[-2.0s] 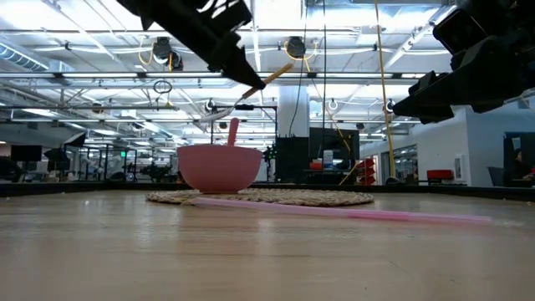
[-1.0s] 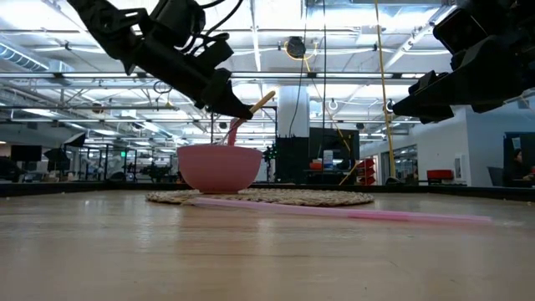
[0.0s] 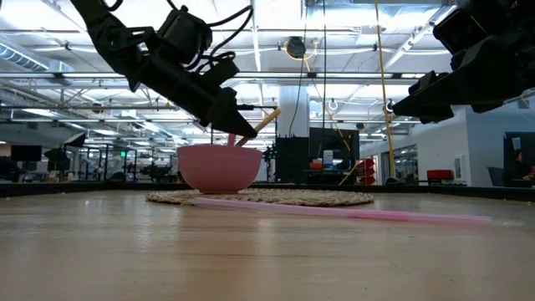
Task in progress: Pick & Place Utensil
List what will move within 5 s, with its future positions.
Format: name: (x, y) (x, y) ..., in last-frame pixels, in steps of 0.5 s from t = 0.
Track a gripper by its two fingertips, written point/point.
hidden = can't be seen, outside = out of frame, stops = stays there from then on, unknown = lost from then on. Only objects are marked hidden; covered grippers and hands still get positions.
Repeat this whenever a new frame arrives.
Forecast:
wooden-handled metal utensil: (238, 145) (238, 146) (240, 155) (242, 160) stops
robot's left gripper: (255, 133)/(257, 133) (253, 136)/(255, 136) (253, 137)/(256, 137) (253, 137)/(257, 137) (256, 112)/(259, 111) (243, 55)/(245, 52) (210, 8)/(207, 0) outside (55, 18)/outside outside outside
robot's right gripper: (417, 104)/(398, 114) (417, 104)/(398, 114) (417, 104)/(398, 114) (417, 104)/(398, 114) (416, 104)/(398, 114) (417, 105)/(398, 115) (410, 108)/(393, 116) (402, 104)/(387, 113) (411, 79)/(391, 92) (404, 80)/(386, 93) (403, 81)/(385, 93)

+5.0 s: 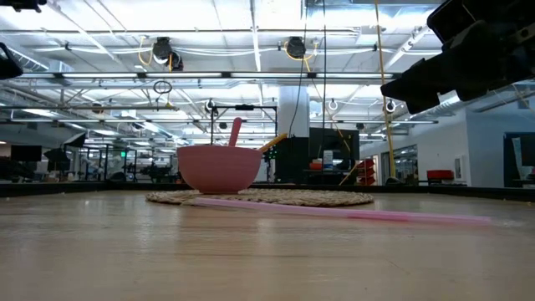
blue faceted glass: hidden hidden hidden (2, 107) (42, 92) (118, 76) (182, 92) (208, 112) (233, 132) (230, 140) (230, 140)
robot's left gripper: outside outside outside outside (68, 91)/(64, 88) (158, 71)/(156, 68) (215, 88)/(213, 85) (242, 110)/(240, 107) (251, 110)/(248, 105) (260, 112)/(254, 103) (251, 48)/(243, 35)
robot's right gripper: (403, 81)/(385, 93) (403, 81)/(385, 94) (403, 81)/(385, 94) (403, 81)/(385, 94) (403, 81)/(385, 94) (403, 82)/(385, 94) (404, 82)/(385, 93) (406, 92)/(388, 102) (407, 94)/(389, 105) (407, 94)/(389, 105) (404, 81)/(386, 94)

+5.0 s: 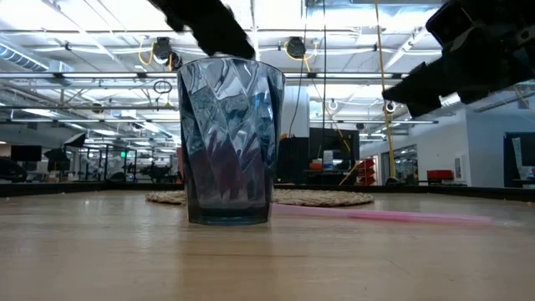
blue faceted glass: (230, 140) (230, 140) (230, 140) (230, 140) (233, 140) (239, 141) (245, 142) (250, 142) (254, 142) (265, 143) (290, 144)
robot's left gripper: (256, 56)/(248, 41) (176, 22)/(169, 15) (147, 59)/(142, 53) (145, 60)/(140, 54) stops
robot's right gripper: (405, 85)/(387, 98) (370, 29)/(353, 47) outside/(273, 17) (239, 47)/(237, 67) (231, 98)/(233, 114) (232, 111)/(233, 123) (231, 118)/(232, 122) (232, 119)/(232, 120) (234, 120)/(234, 121) (248, 106)/(248, 106) (278, 90)/(278, 90)

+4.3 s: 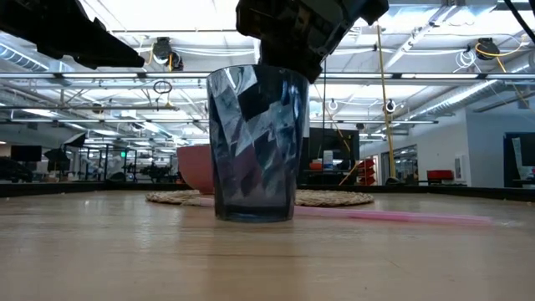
blue faceted glass: (257, 142) (282, 144) (307, 145) (325, 147) (313, 149) (306, 149) (306, 150) (307, 155) (307, 159) (304, 160) (303, 161)
robot's right gripper: (241, 119)/(241, 119) (262, 83)/(262, 83) (297, 103)/(297, 103) (321, 121)/(321, 122) (315, 131)/(315, 131) (305, 132)/(305, 132) (305, 135)/(305, 135) (308, 138)/(309, 138) (305, 148)/(305, 148) (302, 144)/(304, 147) (295, 130)/(299, 134)

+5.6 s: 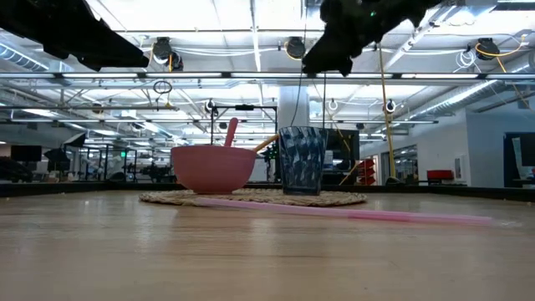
pink wrapped straw: (341, 212) (341, 212) (341, 212) (341, 212) (341, 212) (341, 213) (341, 213) (334, 203) (327, 193) (319, 182) (296, 115)
robot's right gripper: (304, 63)/(305, 71) (335, 57)/(327, 68) (320, 93)/(313, 105) (267, 158)/(270, 161) (270, 178)/(275, 181) (277, 205)/(282, 204) (293, 227)/(296, 224) (297, 227)/(297, 227) (297, 227)/(297, 227) (286, 187)/(286, 187) (275, 115)/(275, 116)

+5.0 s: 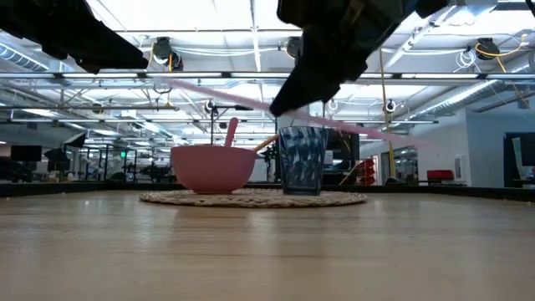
pink wrapped straw: (296, 115) (313, 71) (315, 54) (310, 53) (306, 45) (302, 27) (300, 27) (308, 37) (317, 50) (310, 50) (300, 50)
robot's right gripper: (275, 115)/(275, 116) (290, 65)/(289, 65) (295, 45)/(295, 45) (296, 36)/(296, 37) (293, 33)/(294, 33) (291, 8)/(291, 9) (292, 12)/(292, 12) (305, 22)/(305, 22) (312, 38)/(312, 39) (311, 33)/(311, 33) (298, 39)/(298, 39)

